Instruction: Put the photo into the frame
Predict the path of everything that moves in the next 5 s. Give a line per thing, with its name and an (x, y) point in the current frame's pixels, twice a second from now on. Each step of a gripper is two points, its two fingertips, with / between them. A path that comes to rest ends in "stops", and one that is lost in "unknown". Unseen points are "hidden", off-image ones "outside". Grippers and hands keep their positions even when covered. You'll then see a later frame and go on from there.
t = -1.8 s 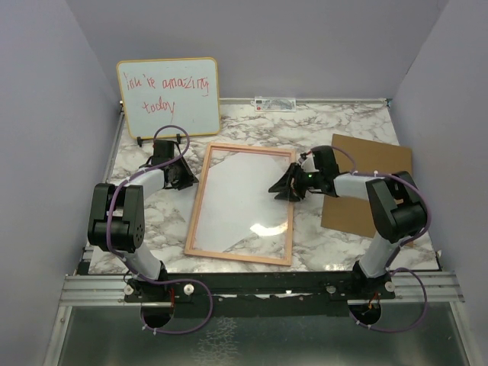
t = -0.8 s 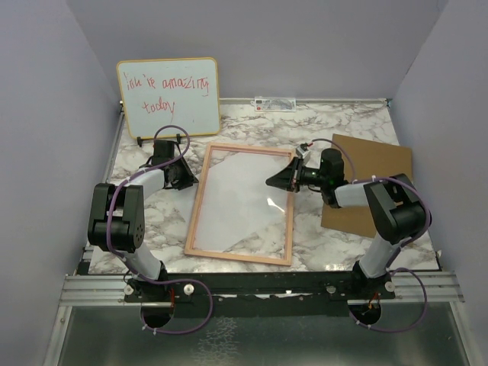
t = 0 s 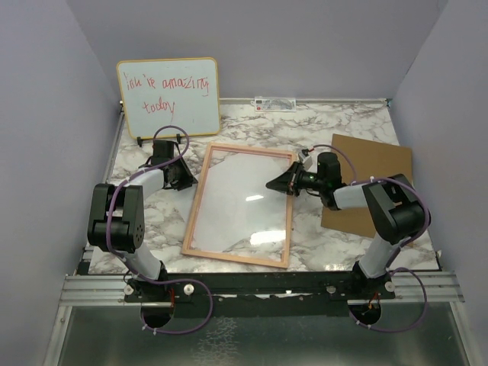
robot's left gripper: (193, 183)/(197, 181) (185, 182)/(194, 177) (189, 196)/(194, 193) (192, 196)/(196, 194) (194, 194)/(197, 192) (195, 193)/(198, 191) (194, 192)/(199, 188) (193, 192)/(199, 187) (193, 193)/(201, 187) stops
robot's right gripper: (267, 186)/(267, 186) (267, 186)/(267, 186) (267, 188)/(267, 188) (267, 187)/(267, 188) (267, 195)/(267, 195) (268, 200)/(268, 200) (268, 200)/(268, 200) (265, 193)/(270, 200) (266, 188)/(278, 201) (276, 193)/(292, 207) (289, 193)/(301, 200)

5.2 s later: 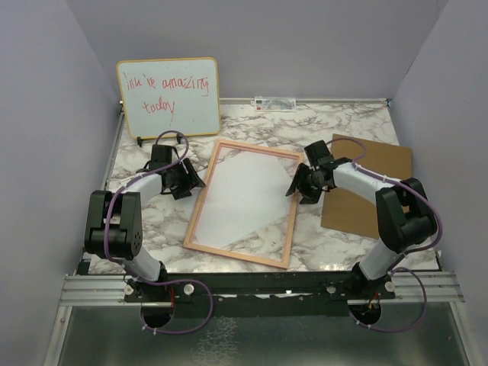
wooden picture frame: (247, 202) (250, 200) (261, 199) (265, 200) stops
white photo sheet: (240, 198) (243, 197) (252, 197) stops
robot's left gripper: (192, 193)/(205, 185) (203, 190)/(214, 184) (217, 193)/(230, 189) (190, 179)/(207, 172) (184, 189)/(199, 182) (185, 188)/(195, 182) (191, 186)/(199, 179) (197, 185)/(205, 177) (188, 197)/(198, 184) (193, 194)/(201, 181) (197, 192)/(204, 179)
robot's right gripper: (287, 195)/(300, 202) (287, 192)/(297, 198) (301, 185)/(317, 193) (265, 158)/(280, 165) (211, 167)/(222, 170) (204, 179)/(213, 180) (206, 186)/(215, 187) stops

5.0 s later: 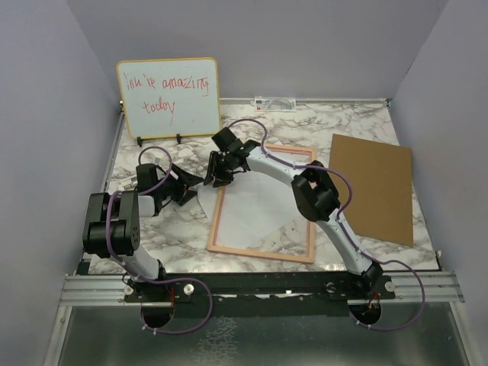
wooden picture frame: (265, 200) (265, 200) (265, 200) (261, 196) (253, 189) (252, 188) (255, 192) stops
white photo sheet: (255, 197) (255, 197) (254, 196) (250, 192) (244, 186) (242, 185) (241, 187) stops
robot's left gripper: (197, 192)/(203, 179) (205, 201)/(210, 189) (207, 198)/(208, 195) (204, 187)/(204, 187) (196, 168)/(196, 168) (197, 166)/(197, 166) (197, 166)/(197, 166) (188, 155)/(189, 155) (177, 184)/(191, 176) (171, 188)/(187, 177) (177, 185)/(187, 175)
robot's right gripper: (205, 186)/(213, 188) (204, 186)/(213, 188) (203, 186)/(211, 188) (203, 175)/(215, 177) (215, 168)/(228, 171) (207, 155)/(223, 157) (210, 162)/(226, 160) (212, 169)/(228, 164) (211, 173)/(225, 170) (206, 167)/(221, 164) (195, 171)/(207, 168)

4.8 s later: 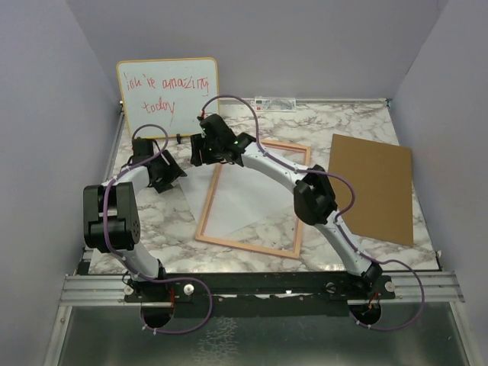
wooden picture frame: (258, 194) (258, 194) (258, 194) (258, 194) (262, 205) (264, 211) stops
robot's left gripper: (173, 186)/(186, 175) (179, 185)/(188, 175) (188, 185)/(196, 175) (196, 195)/(200, 188) (192, 192)/(192, 192) (160, 156)/(160, 156) (163, 179)/(176, 171) (173, 186)/(187, 177) (185, 179)/(195, 169) (190, 190)/(198, 178) (195, 193)/(195, 193)
robot's right gripper: (192, 163)/(205, 160) (197, 174)/(208, 170) (196, 176)/(207, 173) (197, 176)/(208, 173) (200, 181)/(211, 177) (205, 185)/(217, 179) (208, 183)/(220, 178) stops

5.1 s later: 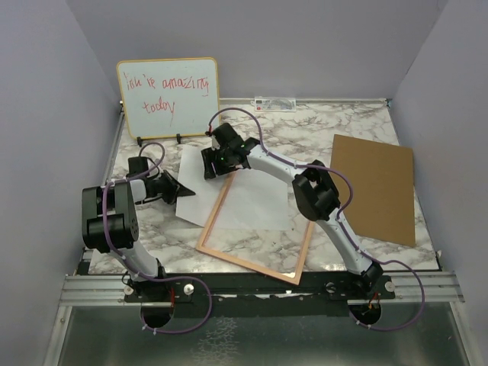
wooden picture frame: (264, 212) (265, 212) (262, 209) (259, 211) (259, 211) (259, 211) (251, 206) stops
white photo sheet: (232, 189) (215, 172) (196, 159) (179, 144) (167, 114) (168, 102) (190, 84) (213, 80) (231, 72) (241, 62) (242, 73)
robot's left gripper: (194, 192)/(194, 192) (178, 162)/(178, 162) (158, 138)/(158, 138) (141, 125)/(141, 124) (135, 113)/(135, 113) (134, 104)/(134, 104) (151, 84)/(151, 84) (180, 71)/(180, 71) (193, 79)/(193, 79) (193, 76)/(193, 76) (201, 85)/(201, 84)
robot's right gripper: (205, 180)/(217, 176) (212, 177)/(226, 174) (215, 149)/(229, 149) (267, 149)/(283, 154) (300, 183)/(320, 191) (295, 186)/(314, 195) (283, 172)/(301, 180) (290, 141)/(310, 144) (288, 98)/(303, 108) (299, 82)/(298, 108) (286, 73)/(285, 100)

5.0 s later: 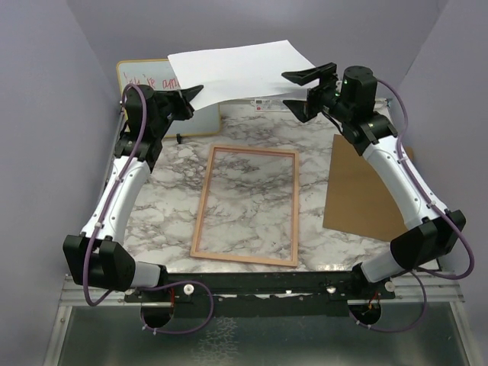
white photo sheet: (242, 73) (246, 86) (237, 103) (227, 120) (239, 131) (241, 135) (255, 161) (273, 189) (280, 198) (287, 197) (294, 197)
robot's left gripper: (201, 86)/(201, 86) (211, 77)/(211, 77) (219, 105)/(219, 105) (218, 119)/(218, 119) (209, 136)/(209, 137) (211, 131)/(211, 131) (202, 107)/(222, 129) (183, 92)/(212, 103) (186, 142)/(212, 143) (184, 174)/(208, 171) (185, 187)/(205, 183)
robot's right gripper: (285, 75)/(285, 100) (294, 103)/(306, 115) (283, 119)/(299, 108) (267, 105)/(280, 86) (268, 103)/(278, 73) (271, 130)/(270, 117) (275, 149)/(275, 149) (272, 165)/(272, 165) (290, 158)/(290, 158) (304, 155)/(304, 155) (320, 154)/(321, 154)

